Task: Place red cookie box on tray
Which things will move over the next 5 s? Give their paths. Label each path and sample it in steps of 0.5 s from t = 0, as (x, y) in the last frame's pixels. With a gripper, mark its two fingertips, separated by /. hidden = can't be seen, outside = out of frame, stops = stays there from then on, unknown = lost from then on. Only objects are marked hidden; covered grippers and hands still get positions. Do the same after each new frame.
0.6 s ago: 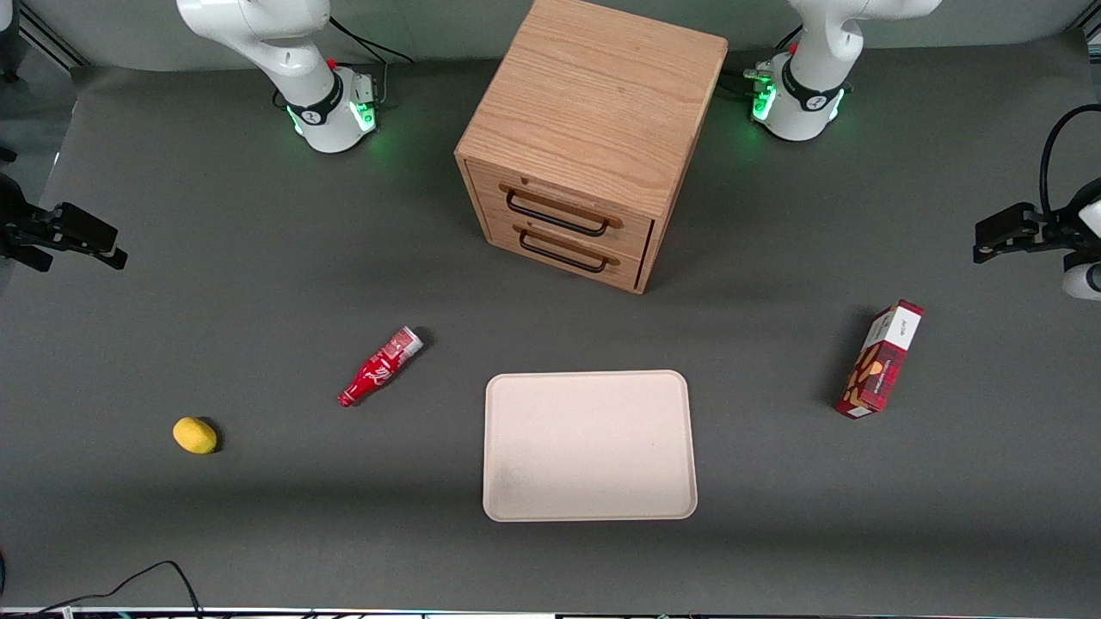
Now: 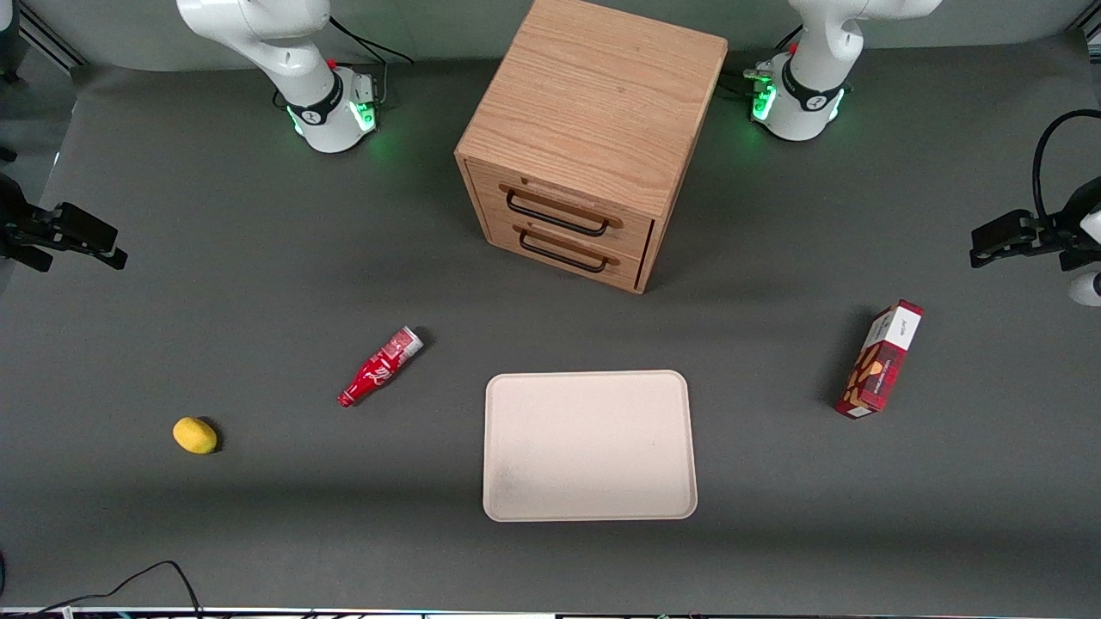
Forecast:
red cookie box: (879, 359) (879, 359) (879, 359) (879, 359) (879, 359) (879, 360) (881, 362) (887, 362) (919, 353) (978, 336) (932, 349)
gripper: (974, 260)/(1057, 263) (957, 304)/(1029, 317) (907, 334)/(969, 350) (873, 346)/(927, 365) (859, 358)/(909, 378) (869, 355)/(919, 374) (878, 360)/(902, 370) (879, 361)/(900, 369) (906, 347)/(930, 357) (972, 330)/(1002, 341) (920, 348)/(952, 357)

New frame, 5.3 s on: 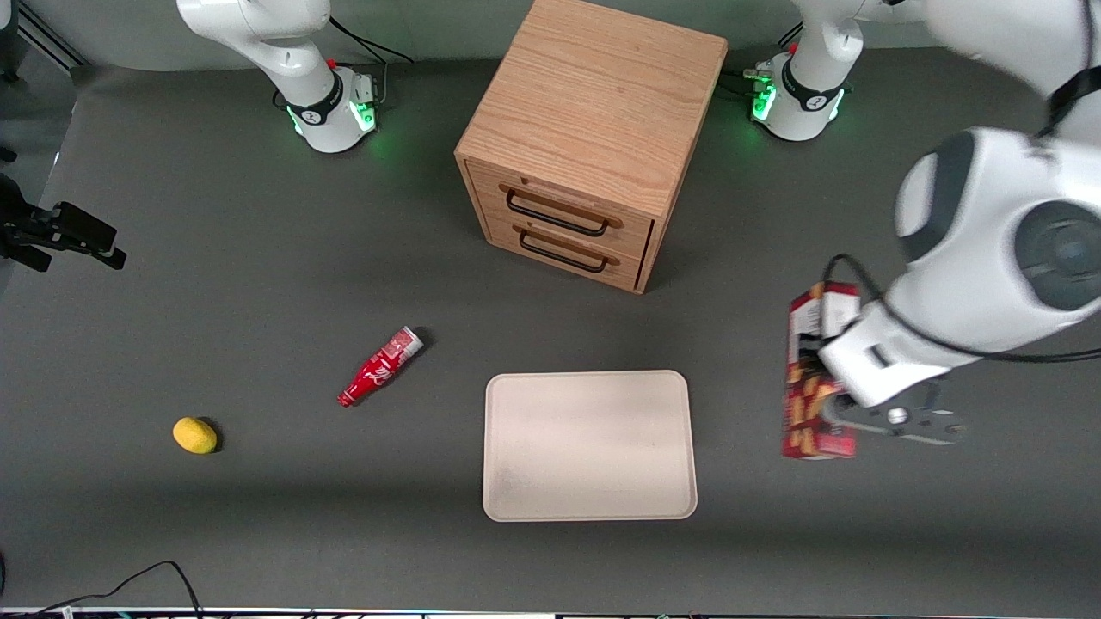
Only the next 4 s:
red cookie box: (822, 371) (699, 409) (672, 428) (667, 437) stops
gripper: (809, 372)/(839, 377) (682, 412)/(707, 413) (659, 428)/(682, 428) (656, 439)/(679, 439) (648, 442)/(674, 443) (636, 443)/(687, 445) (664, 418)/(722, 418) (794, 351)/(867, 356) (938, 269)/(1016, 273)

